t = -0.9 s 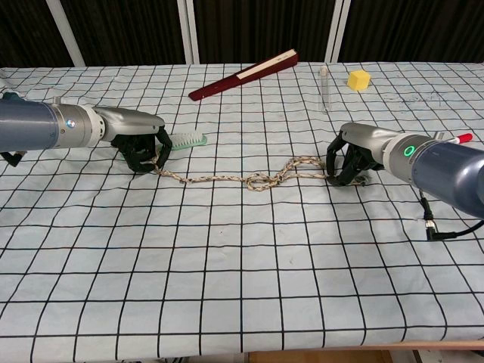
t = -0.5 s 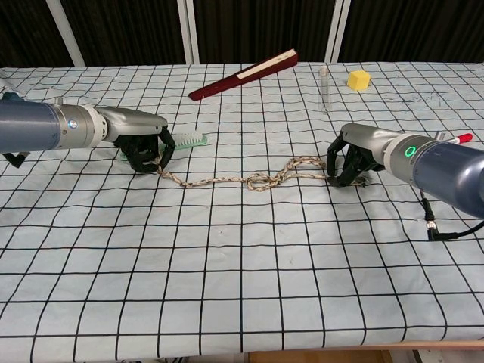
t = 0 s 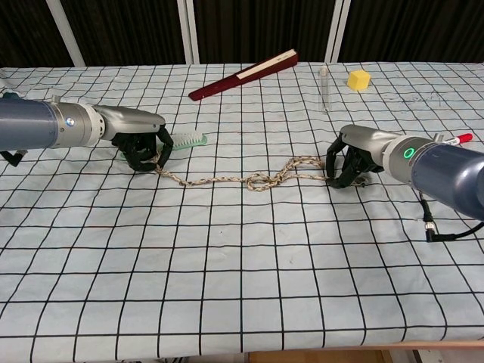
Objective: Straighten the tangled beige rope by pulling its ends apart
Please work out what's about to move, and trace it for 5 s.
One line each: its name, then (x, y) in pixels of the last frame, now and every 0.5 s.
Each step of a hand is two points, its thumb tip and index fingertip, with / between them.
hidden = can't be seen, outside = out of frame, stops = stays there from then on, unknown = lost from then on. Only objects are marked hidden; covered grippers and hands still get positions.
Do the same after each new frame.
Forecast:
beige braided rope: (266, 177) (265, 176) (267, 172) (271, 141) (275, 127) (277, 122) (284, 137) (286, 143) (283, 149) (282, 158) (279, 161)
left robot hand: (155, 166)/(160, 166) (154, 166)/(159, 166) (154, 158)/(160, 157) (142, 136)/(147, 134) (116, 116)/(121, 114) (93, 115)/(98, 113) (80, 111)/(86, 109) (71, 110)/(76, 108) (66, 121)/(72, 118) (69, 140)/(75, 138) (65, 162)/(93, 132)
right robot hand: (328, 182)/(330, 177) (327, 181)/(330, 176) (333, 169)/(335, 164) (354, 144)/(357, 139) (389, 133)/(392, 129) (436, 128)/(439, 124) (472, 126)/(474, 121) outside outside outside (482, 175)/(482, 147)

